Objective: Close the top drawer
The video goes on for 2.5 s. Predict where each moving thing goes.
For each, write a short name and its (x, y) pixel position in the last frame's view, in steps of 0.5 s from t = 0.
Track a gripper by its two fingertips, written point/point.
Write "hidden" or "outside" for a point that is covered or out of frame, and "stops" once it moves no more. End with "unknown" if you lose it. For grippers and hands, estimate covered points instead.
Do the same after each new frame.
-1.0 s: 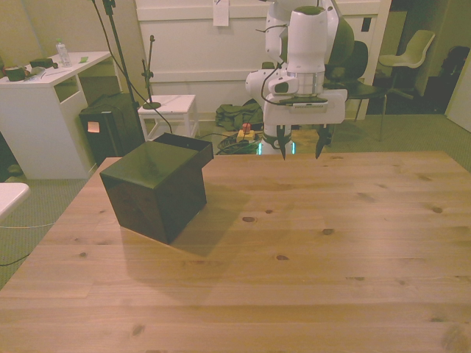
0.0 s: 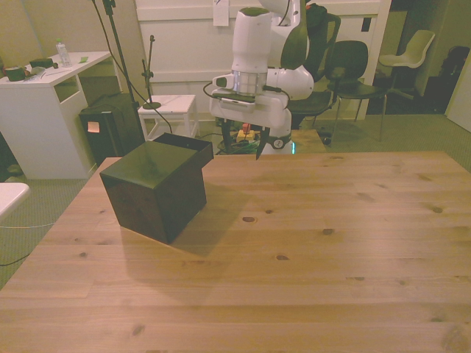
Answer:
black drawer: (171, 158) (171, 158) (171, 158) (171, 158) (163, 163) (155, 170)
gripper: (232, 150)/(258, 156) (217, 142)/(242, 149) (218, 142)/(235, 146) (212, 144)/(220, 146) (199, 150)/(199, 150) (195, 157)/(195, 157)

